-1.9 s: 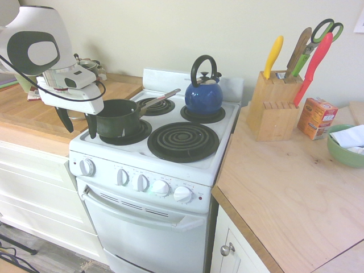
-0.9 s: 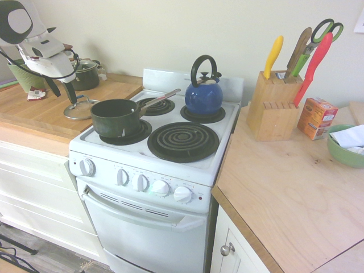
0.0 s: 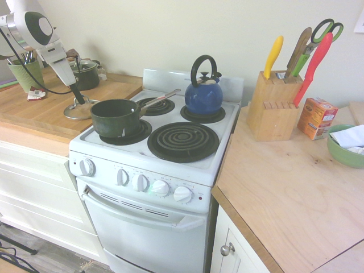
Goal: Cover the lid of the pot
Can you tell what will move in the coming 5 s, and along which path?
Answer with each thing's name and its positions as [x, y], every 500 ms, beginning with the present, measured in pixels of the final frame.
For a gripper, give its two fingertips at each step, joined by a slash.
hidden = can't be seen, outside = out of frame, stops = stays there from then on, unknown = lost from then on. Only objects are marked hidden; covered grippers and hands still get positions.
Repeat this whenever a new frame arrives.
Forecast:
glass lid with metal handle: [82, 109] [82, 109] [82, 109] [82, 109] [83, 108] [87, 102] [96, 88] [105, 86] [113, 101] [115, 104] [114, 105]
gripper: [81, 104]/[77, 97] [82, 110]/[78, 103] [80, 109]/[76, 103] [85, 107]/[83, 104] [84, 105]/[84, 104] [84, 98]/[84, 97] [82, 67]/[82, 67] [110, 80]/[110, 80] [114, 96]/[114, 96] [116, 97]/[116, 97] [113, 98]/[113, 98]

